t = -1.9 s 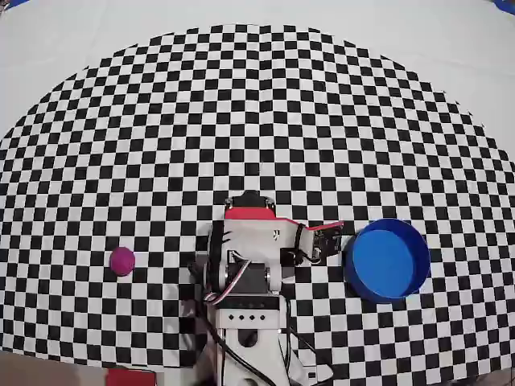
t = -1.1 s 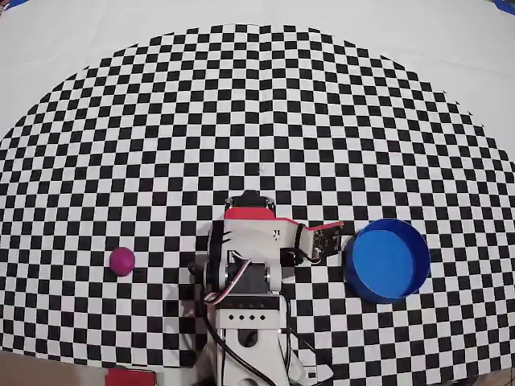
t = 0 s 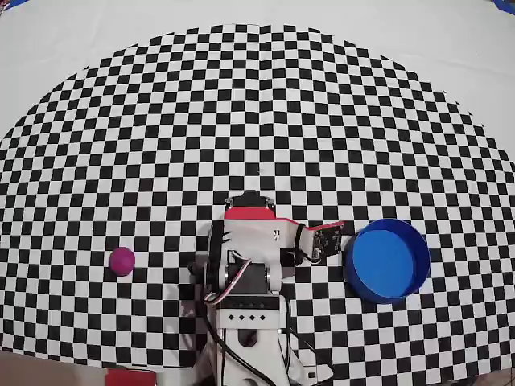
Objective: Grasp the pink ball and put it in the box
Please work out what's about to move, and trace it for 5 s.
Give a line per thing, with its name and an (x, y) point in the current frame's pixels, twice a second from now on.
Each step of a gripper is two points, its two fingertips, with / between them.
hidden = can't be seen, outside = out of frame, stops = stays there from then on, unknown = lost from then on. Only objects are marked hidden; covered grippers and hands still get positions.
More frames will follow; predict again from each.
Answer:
gripper: (255, 175)/(255, 175) (255, 159)/(255, 159) (255, 150)/(255, 149) (256, 114)/(256, 114) (262, 101)/(260, 98) (269, 101)/(242, 95) (269, 99)/(231, 97) (268, 98)/(226, 98) (254, 97)/(212, 99) (211, 101)/(170, 110) (143, 120)/(106, 140)

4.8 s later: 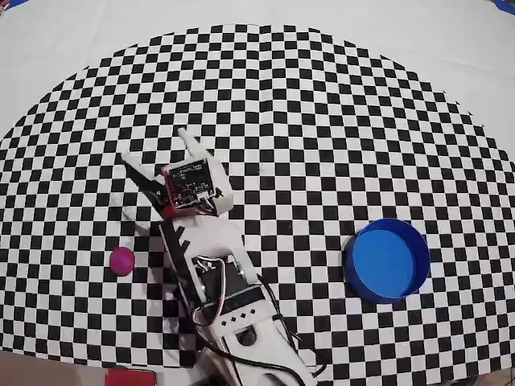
gripper: (172, 110)/(133, 126) (116, 135)/(81, 160) (90, 155)/(60, 184) (78, 167)/(51, 198) (71, 174)/(45, 206) (73, 181)/(49, 212) (79, 190)/(56, 220) (88, 198)/(65, 227) (95, 203)/(73, 232) (101, 211)/(81, 240) (105, 216)/(85, 244)

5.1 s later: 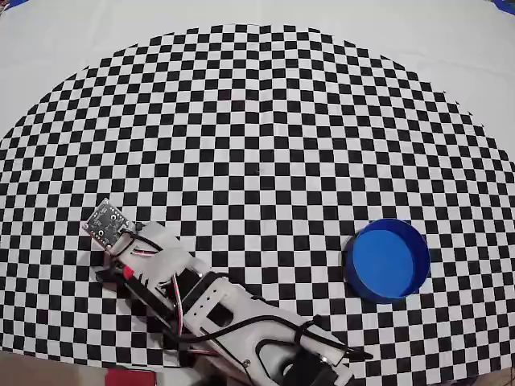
gripper: (107, 217)/(87, 245) (114, 219)/(94, 246) (115, 221)/(96, 248) (113, 225)/(95, 252) (115, 227)/(97, 255) (117, 232)/(100, 259) (113, 228)/(96, 255) (112, 228)/(95, 255) (113, 228)/(96, 255) (111, 229)/(104, 240) (111, 222)/(104, 233)

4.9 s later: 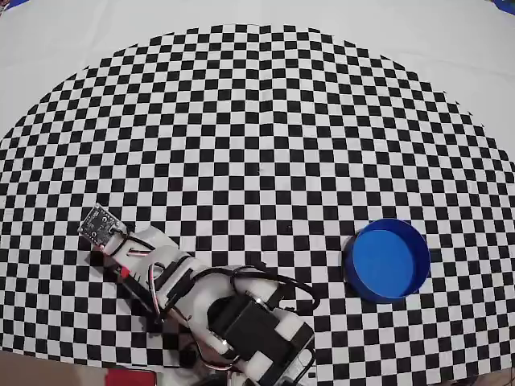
pink ball: (114, 256) (126, 229) (137, 202) (148, 175) (200, 154) (249, 146) (303, 153) (343, 168) (383, 196) (402, 215) (412, 231)
gripper: (112, 226)/(104, 237) (102, 201)/(94, 212) (109, 179)/(99, 190) (141, 143)/(128, 152) (208, 114)/(192, 119) (256, 106)/(240, 108) (330, 119)/(313, 116) (377, 137)/(361, 131) (423, 172)/(409, 162) (445, 195)/(433, 183) (454, 213)/(443, 201)

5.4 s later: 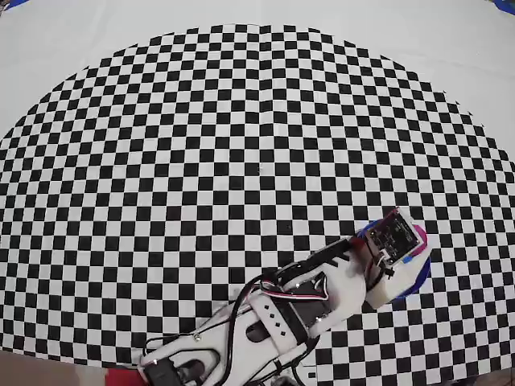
pink ball: (412, 240) (408, 249) (405, 251) (402, 253) (401, 255) (400, 255) (400, 255) (400, 255) hidden hidden hidden
gripper: (454, 221)/(444, 209) (451, 229)/(442, 217) (447, 234)/(438, 222) (445, 236)/(436, 225) (444, 238)/(435, 226) (443, 238)/(435, 227) (444, 238)/(435, 226) (445, 237)/(436, 226) (445, 237)/(426, 212) (450, 200)/(430, 170) (398, 116)/(392, 102)

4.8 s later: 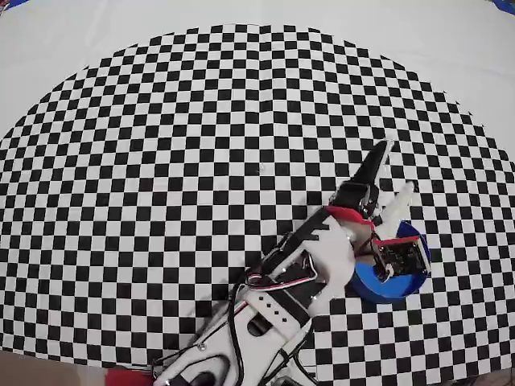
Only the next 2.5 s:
gripper: (430, 155)/(412, 125) (320, 102)/(320, 101) (253, 137)/(253, 137) (254, 179)/(254, 179) stops

